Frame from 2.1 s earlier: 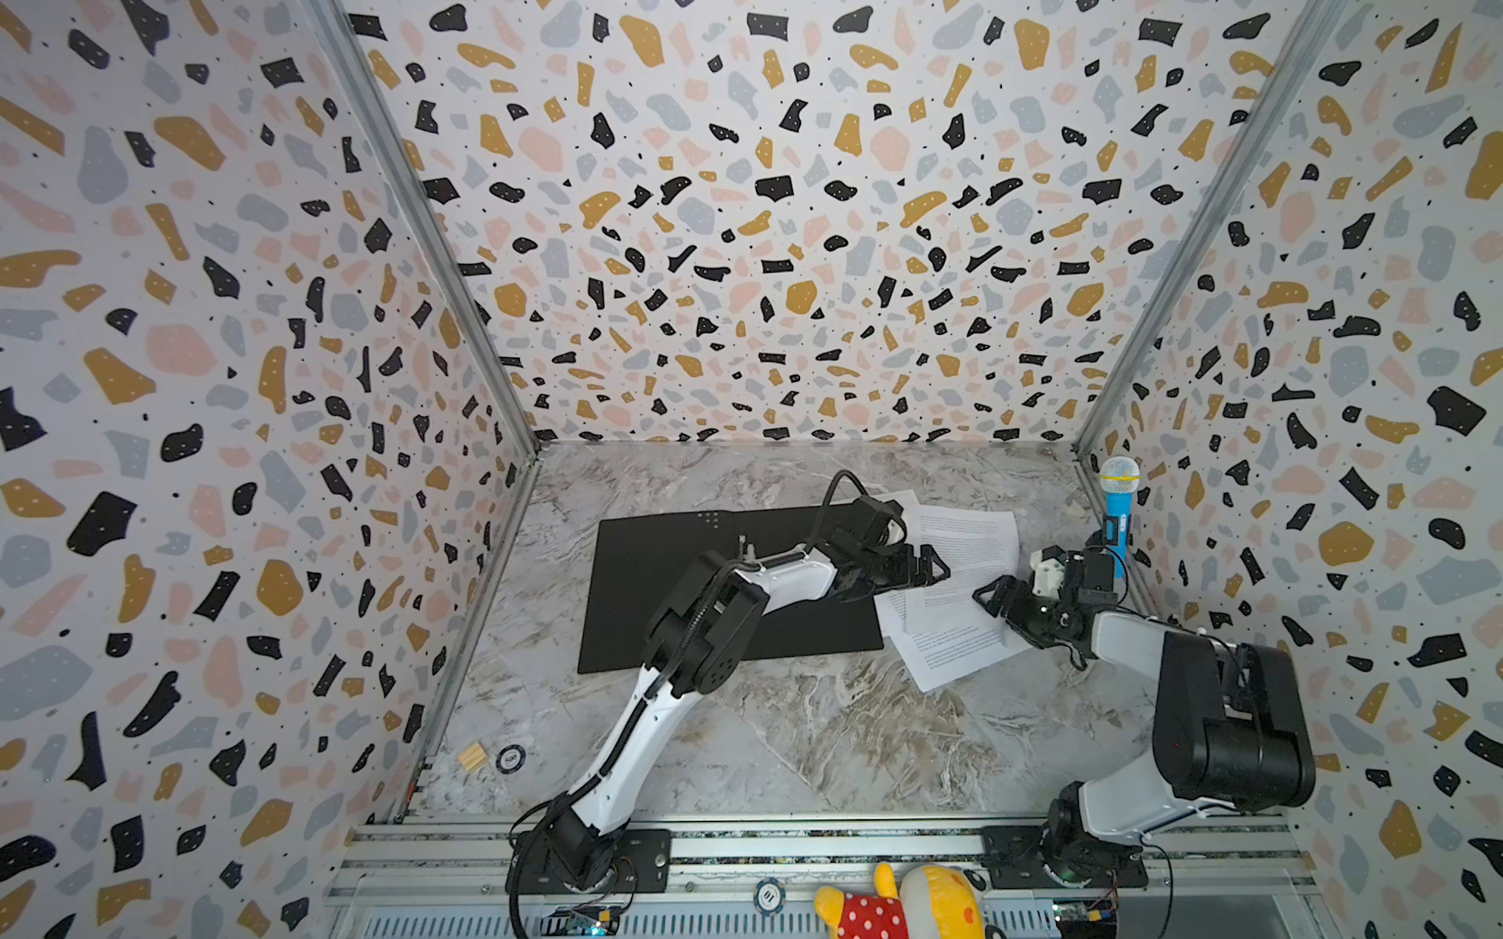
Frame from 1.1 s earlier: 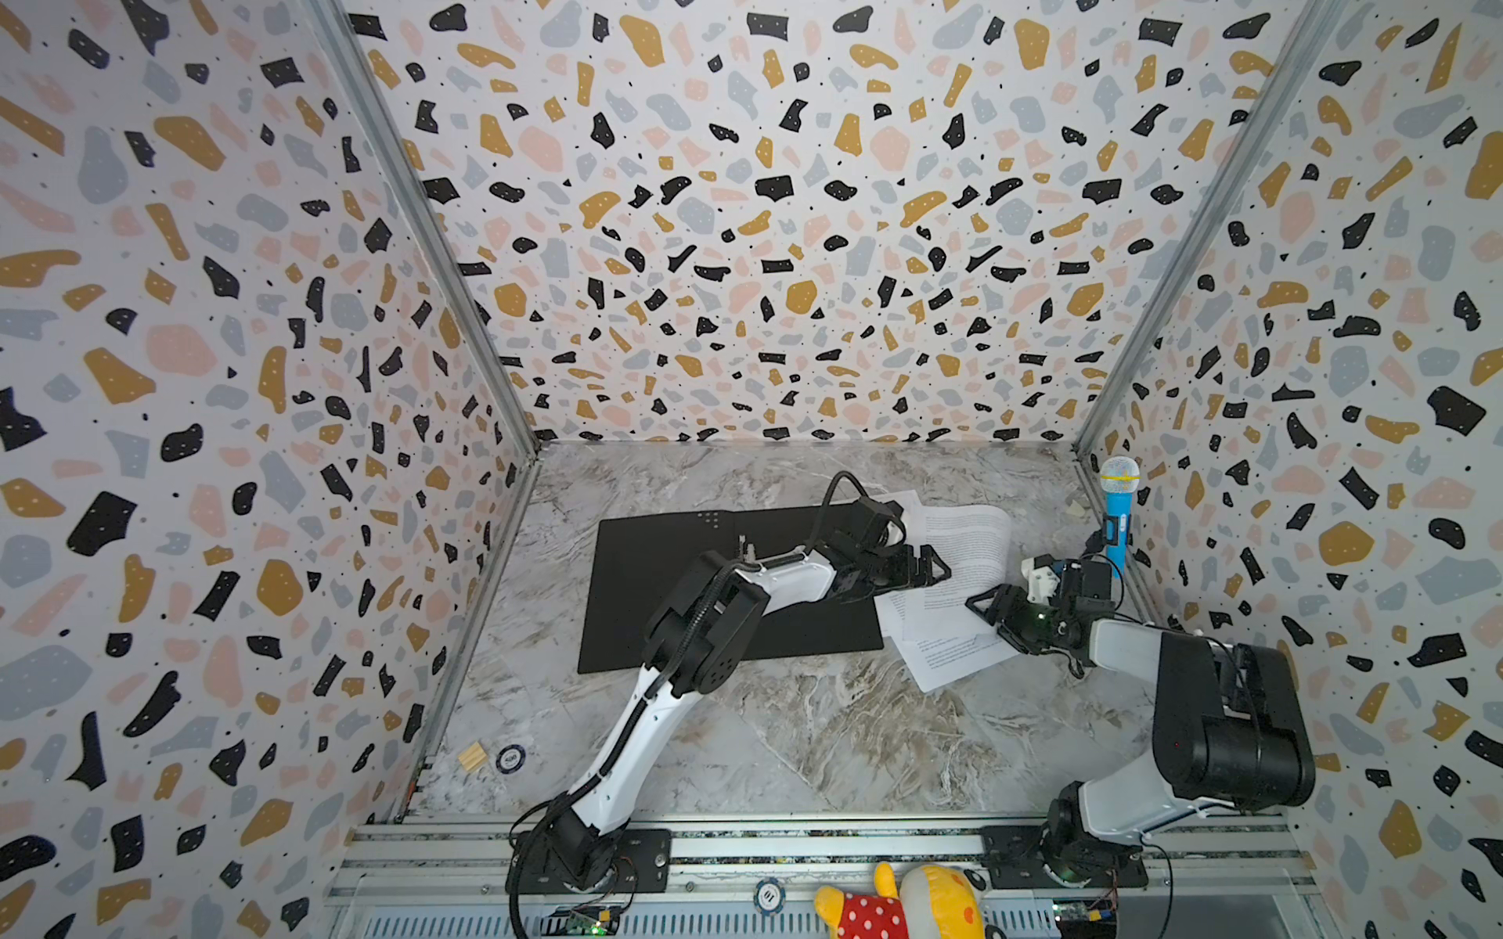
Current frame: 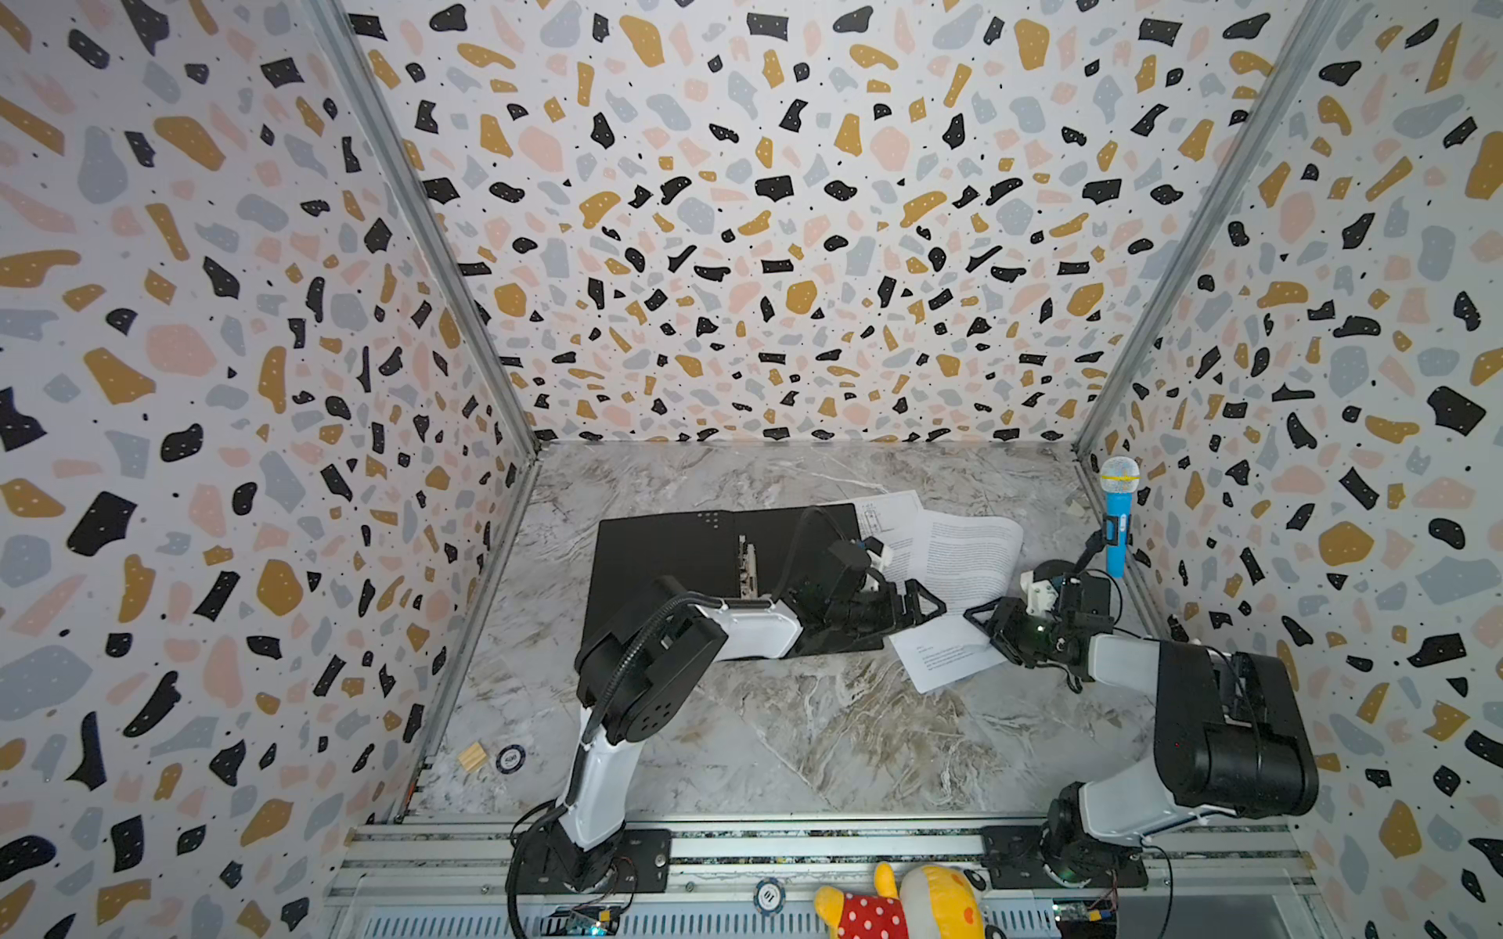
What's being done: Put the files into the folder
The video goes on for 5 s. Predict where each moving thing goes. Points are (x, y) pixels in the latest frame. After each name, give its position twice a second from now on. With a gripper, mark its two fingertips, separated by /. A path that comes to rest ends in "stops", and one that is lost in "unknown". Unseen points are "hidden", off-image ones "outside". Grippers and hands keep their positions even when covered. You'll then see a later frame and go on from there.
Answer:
robot's left gripper: (908, 624)/(945, 610) (938, 659)/(964, 633) (947, 670)/(963, 635) (955, 666)/(964, 631) (950, 650)/(954, 617) (949, 647)/(951, 614) (955, 645)/(956, 618) (953, 639)/(953, 623) (954, 633)/(954, 624) stops

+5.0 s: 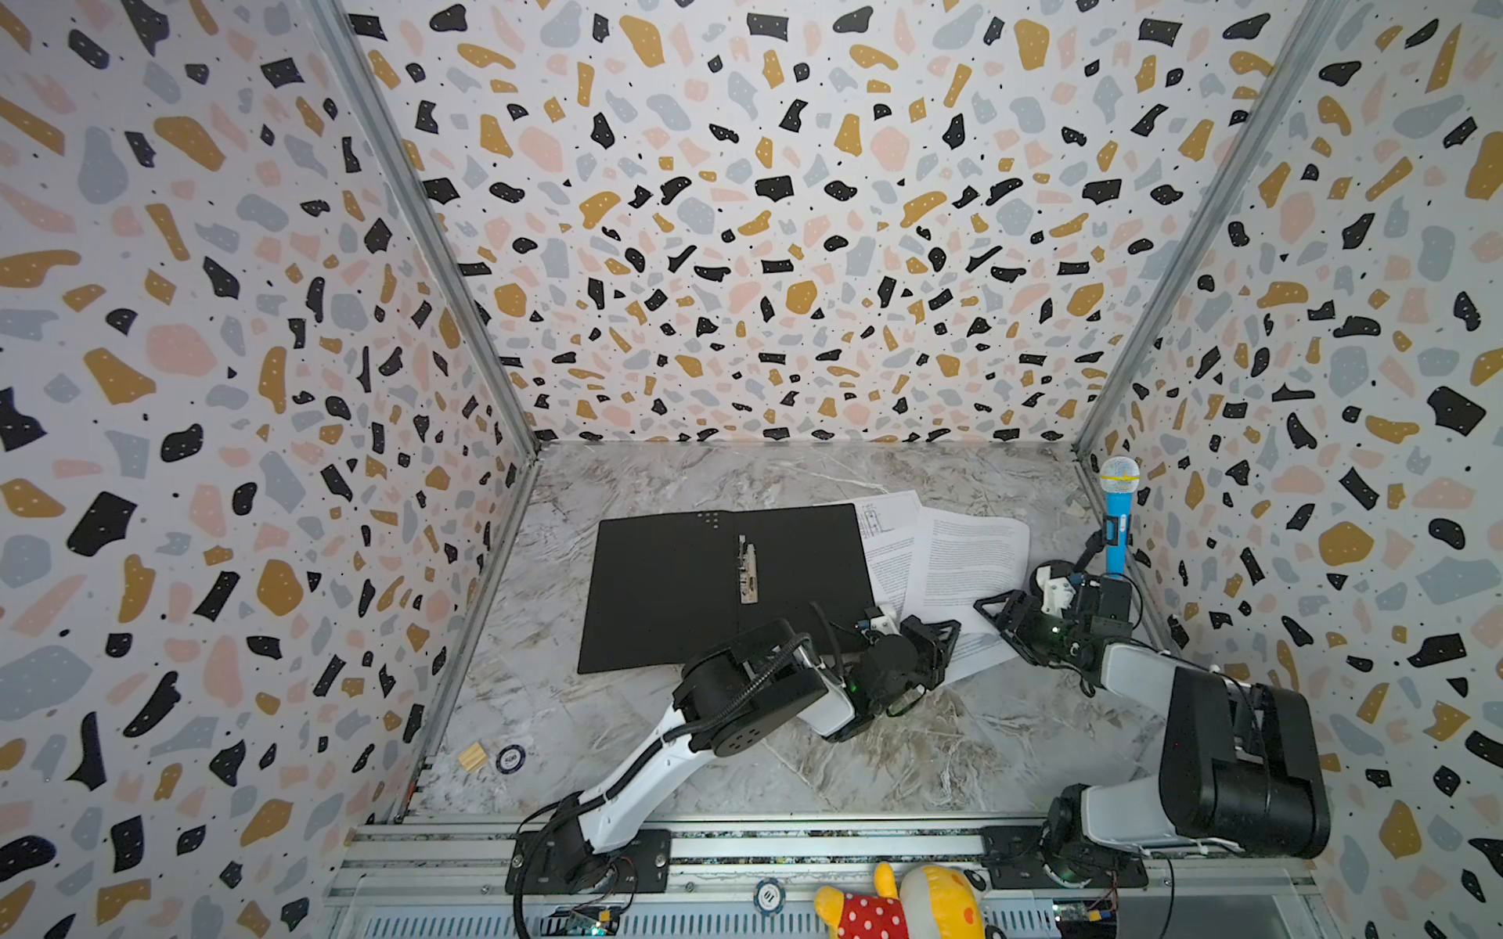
white printed text sheet: (965, 577) (977, 580) (959, 581) (952, 589) (953, 601) (954, 606) (952, 606) (953, 608) (916, 593) (880, 579) (846, 566)
robot's left gripper: (960, 625)/(960, 625) (971, 607)/(971, 607) (958, 592)/(958, 592) (950, 610)/(950, 610) (936, 634)/(936, 634) (930, 641)/(930, 641) (926, 647)/(927, 645) (908, 664)/(920, 635) (835, 609)/(862, 580) (707, 593)/(740, 560) (697, 614)/(732, 581)
robot's right gripper: (979, 602)/(998, 624) (992, 599)/(1012, 626) (995, 600)/(1011, 628) (999, 603)/(1009, 628) (1003, 608)/(1007, 620) (1003, 603)/(1004, 605) (1003, 599)/(1004, 600) (1004, 589)/(1004, 589) (940, 515)/(940, 515) (850, 473)/(850, 473) (887, 555)/(888, 555)

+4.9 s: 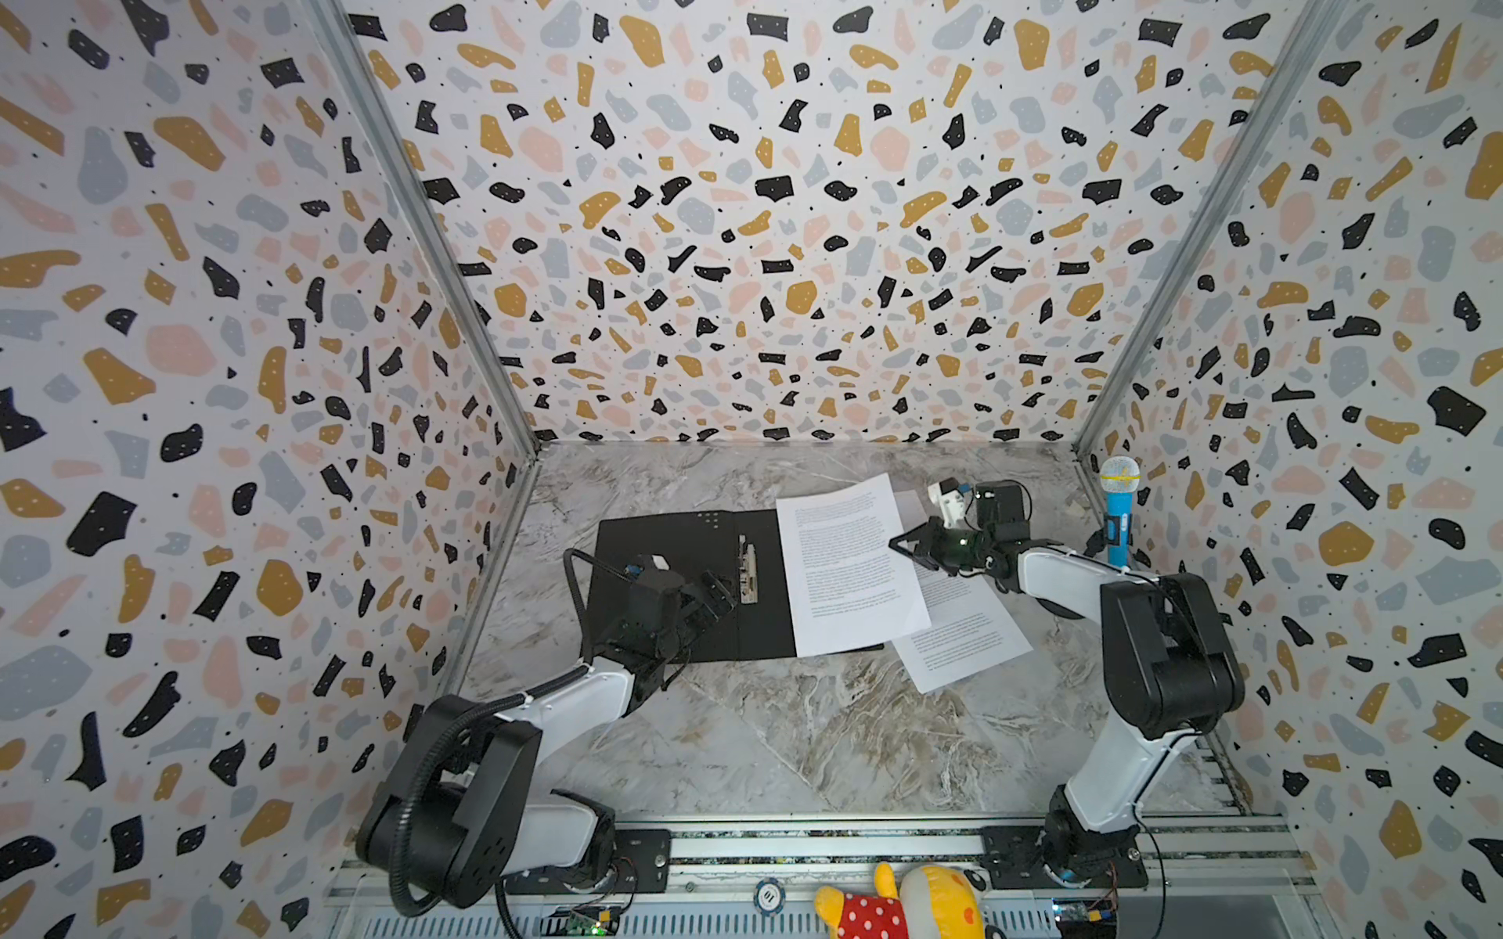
white printed text sheet: (848, 566) (834, 566) (820, 566) (825, 541) (791, 520) (786, 541) (804, 571) (816, 585) stops
robot's right gripper: (889, 544)/(889, 544) (870, 559)/(870, 559) (843, 531)/(843, 531) (824, 497)/(824, 497) (782, 484)/(782, 484) (807, 509)/(807, 509) (845, 548)/(845, 548) stops

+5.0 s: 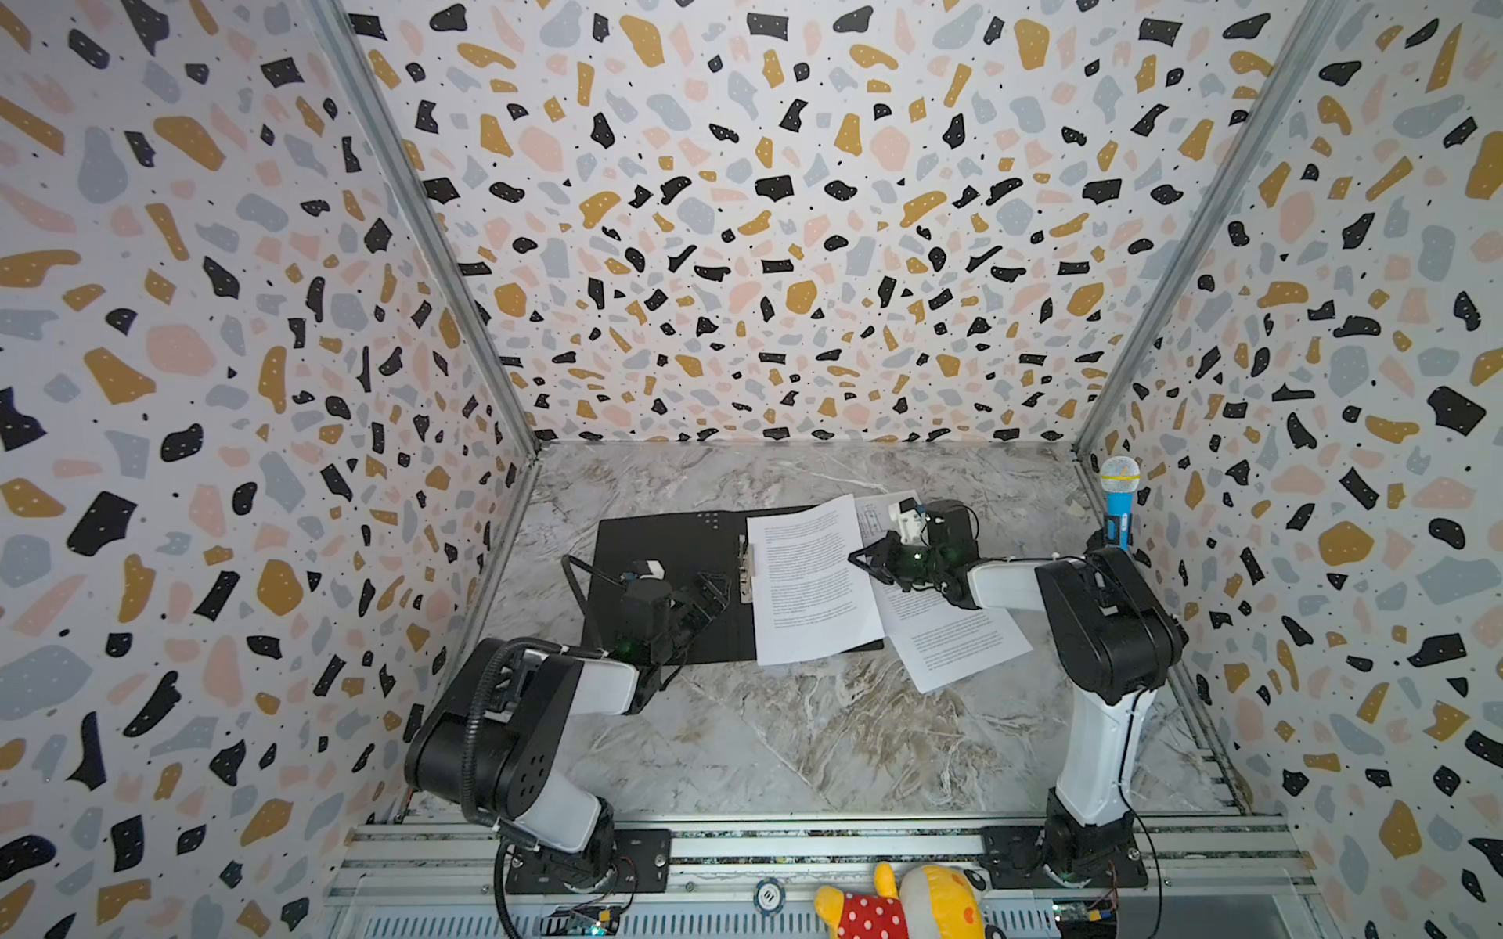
white printed text sheet: (944, 610) (944, 610) (944, 610) (944, 610) (944, 610) (945, 611) (948, 615) (952, 618) (961, 630) (970, 641) (970, 641)
white sheet with technical drawing: (904, 563) (904, 563) (904, 563) (904, 563) (904, 563) (906, 564) (911, 567) (916, 569) (924, 577) stops
robot's left gripper: (696, 611)/(724, 579) (696, 611)/(725, 579) (696, 611)/(725, 579) (696, 611)/(725, 579) (696, 611)/(725, 579) (696, 612)/(725, 581) (692, 609)/(724, 578) (720, 587)/(756, 560) (739, 589)/(777, 565) (826, 591)/(867, 578) (897, 634)/(942, 634)
robot's right gripper: (850, 557)/(850, 557) (847, 554)/(847, 554) (844, 558)/(844, 558) (843, 551)/(844, 551) (841, 551)/(848, 558) (847, 548)/(865, 564) (873, 532)/(899, 548) (916, 565)/(945, 583) (939, 599)/(968, 621) (960, 598)/(991, 621) (1022, 599)/(1064, 633)

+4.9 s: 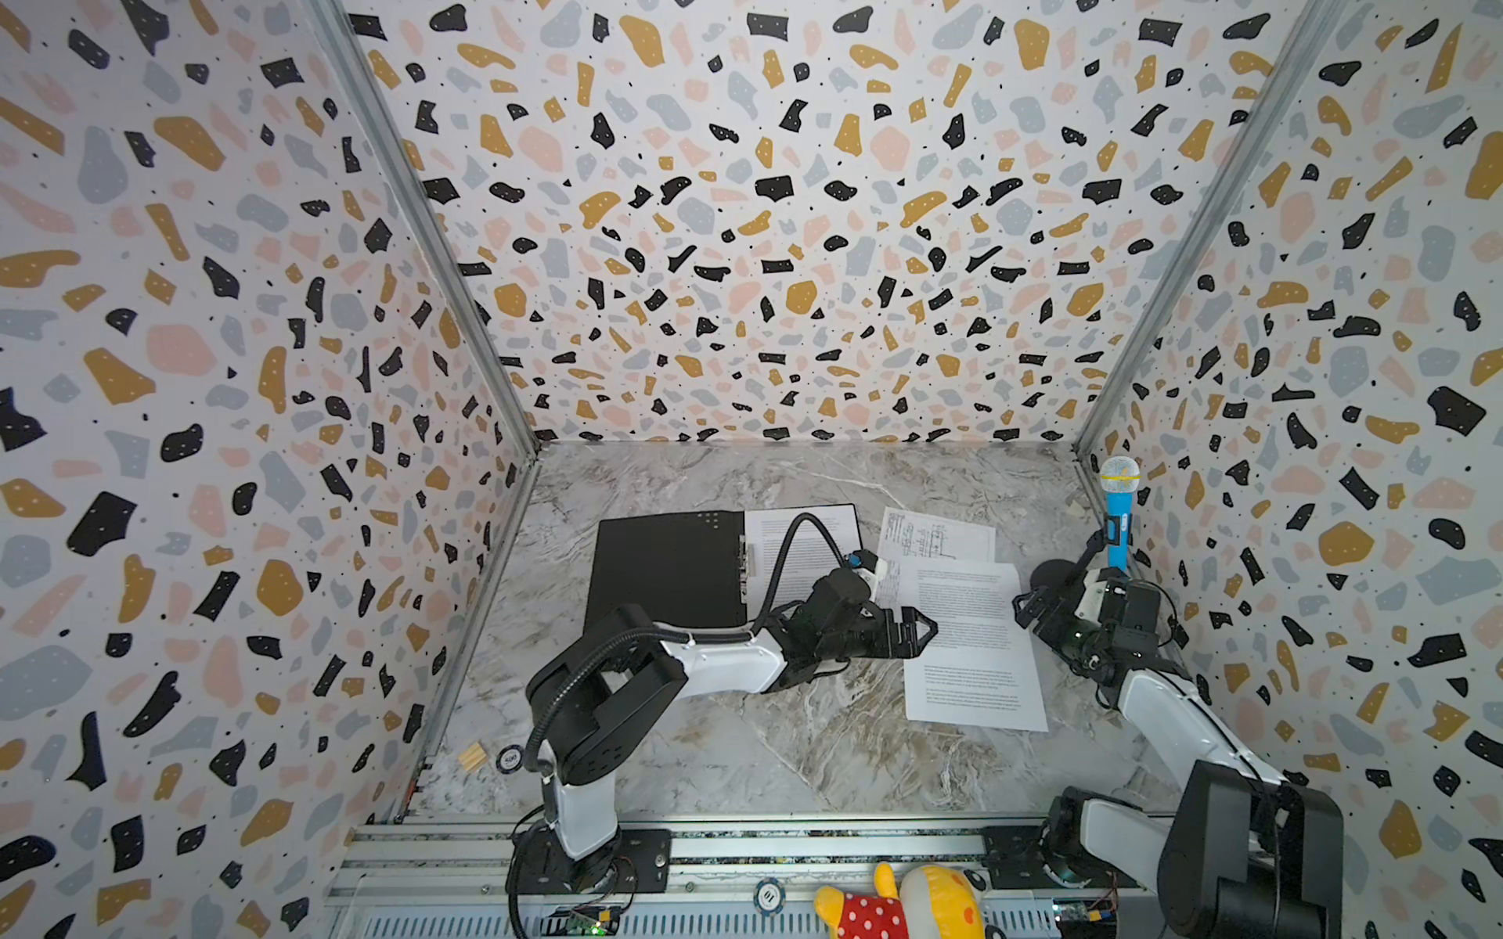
robot's left gripper: (892, 628)/(937, 628) (905, 660)/(953, 664) (906, 669)/(954, 676) (913, 668)/(961, 675) (917, 669)/(964, 675) (922, 668)/(968, 673) (925, 668)/(971, 673) (927, 666)/(973, 673) (928, 666)/(974, 673) (929, 667)/(975, 673) (920, 697)/(963, 692)
robot's right gripper: (1016, 598)/(1058, 631) (1016, 622)/(1057, 656) (1008, 627)/(1047, 661) (1000, 628)/(1034, 658) (996, 631)/(1024, 660) (988, 641)/(1011, 669) (984, 646)/(1008, 674) (984, 648)/(1006, 676) (988, 656)/(1005, 677) stops

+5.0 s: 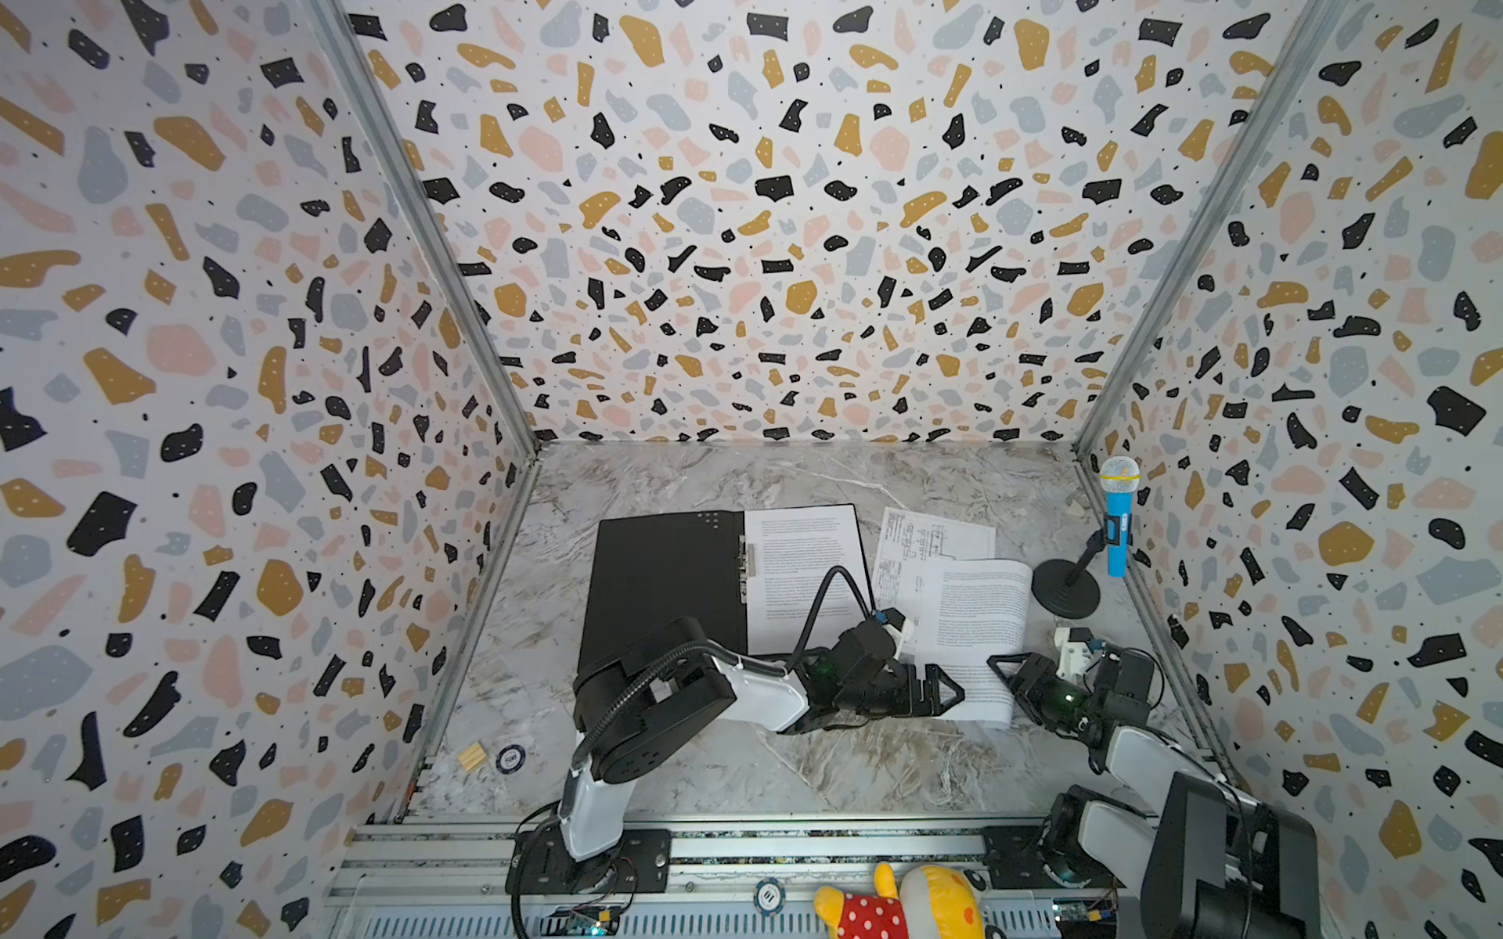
robot's left gripper: (922, 699)/(964, 694) (944, 732)/(982, 722) (957, 744)/(990, 725) (965, 730)/(989, 703) (966, 721)/(982, 690) (963, 715)/(975, 689) (963, 711)/(973, 691) (961, 706)/(968, 693) (962, 700)/(965, 694) (957, 703)/(957, 702) (962, 688)/(962, 688)

